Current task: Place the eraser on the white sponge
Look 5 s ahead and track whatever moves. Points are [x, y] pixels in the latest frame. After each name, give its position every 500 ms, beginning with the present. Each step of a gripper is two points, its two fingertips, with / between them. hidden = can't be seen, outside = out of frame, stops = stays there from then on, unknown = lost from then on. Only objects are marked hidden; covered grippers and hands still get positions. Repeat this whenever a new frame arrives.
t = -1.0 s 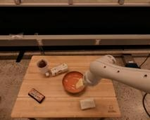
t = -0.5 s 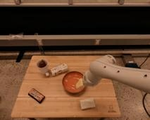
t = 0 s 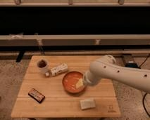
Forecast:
black eraser with orange label: [37, 95] [37, 95] [37, 95] [37, 95] [37, 95] [37, 95] [37, 95] [37, 95] [37, 95] [37, 95] [44, 95]
robot's right gripper: [77, 87]/[91, 85] [77, 87]/[91, 85] [77, 87]/[91, 85] [75, 88]/[90, 85] [57, 94]/[71, 85] [36, 100]/[48, 86] [24, 103]/[36, 88] [26, 104]/[37, 90] [29, 100]/[40, 88] [31, 101]/[40, 92] [38, 97]/[39, 95]

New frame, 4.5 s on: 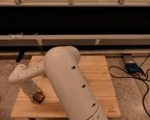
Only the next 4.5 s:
black eraser with orange label: [37, 95] [44, 95] [52, 94] [67, 93] [83, 92] [85, 96] [86, 100] [88, 104] stops
robot's right gripper: [31, 101]/[40, 92] [38, 97]/[39, 95] [48, 95]/[49, 94] [68, 91]/[68, 90] [82, 92]/[83, 91] [87, 98]/[88, 98] [88, 101]/[90, 100] [83, 105]/[93, 99] [80, 107]/[94, 98] [81, 103]/[95, 94]

